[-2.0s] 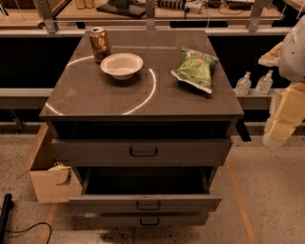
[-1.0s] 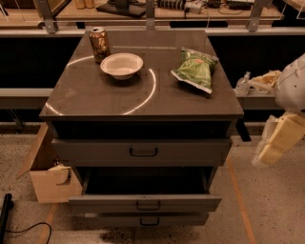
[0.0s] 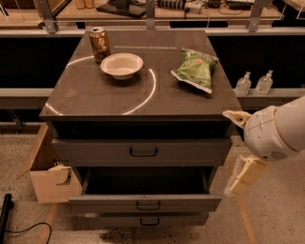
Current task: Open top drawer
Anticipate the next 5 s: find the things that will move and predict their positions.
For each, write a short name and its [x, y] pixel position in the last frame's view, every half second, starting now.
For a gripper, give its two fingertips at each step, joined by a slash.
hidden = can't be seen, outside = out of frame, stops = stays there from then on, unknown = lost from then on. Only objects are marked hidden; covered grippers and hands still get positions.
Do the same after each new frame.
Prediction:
gray top drawer: [143, 119] [143, 119] [143, 119] [143, 119] [143, 119] [143, 119] [143, 119] [143, 121] [143, 127] [143, 132] [143, 133]
robot gripper with yellow fingers: [223, 113]/[228, 193] [214, 117]/[218, 192] [205, 121]/[207, 190] [198, 124]/[198, 188] [193, 124]/[191, 184] [186, 132]/[184, 173] [183, 134]/[183, 174] [184, 137]/[182, 170] [184, 149]/[184, 159] [185, 158]/[185, 168] [186, 159]/[186, 169]

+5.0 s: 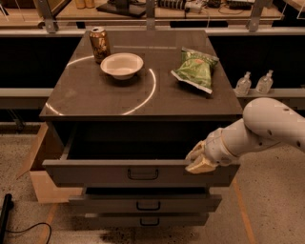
gray top drawer: [143, 133] [143, 136] [143, 138] [142, 140] stops
robot gripper with yellow fingers: [186, 159]/[186, 169] [188, 158]/[196, 185] [189, 157]/[206, 201] [190, 156]/[213, 211] [189, 155]/[211, 207] [189, 155]/[206, 196] [192, 157]/[194, 169] [189, 150]/[190, 153] [188, 152]/[189, 156] [188, 158]/[189, 162] [187, 166]/[189, 170]

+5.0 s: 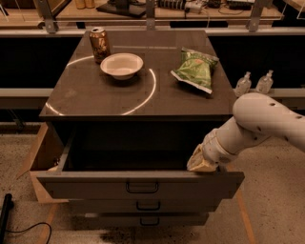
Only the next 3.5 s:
gray top drawer: [142, 142] [142, 151] [142, 160] [141, 165] [141, 173] [141, 177] stops
robot gripper with yellow fingers: [187, 166]/[189, 170] [190, 176]/[192, 180] [195, 189]/[197, 194] [198, 198]/[200, 203] [200, 209]/[203, 214] [203, 206]/[205, 210] [203, 179]/[205, 183] [225, 153]/[227, 158]

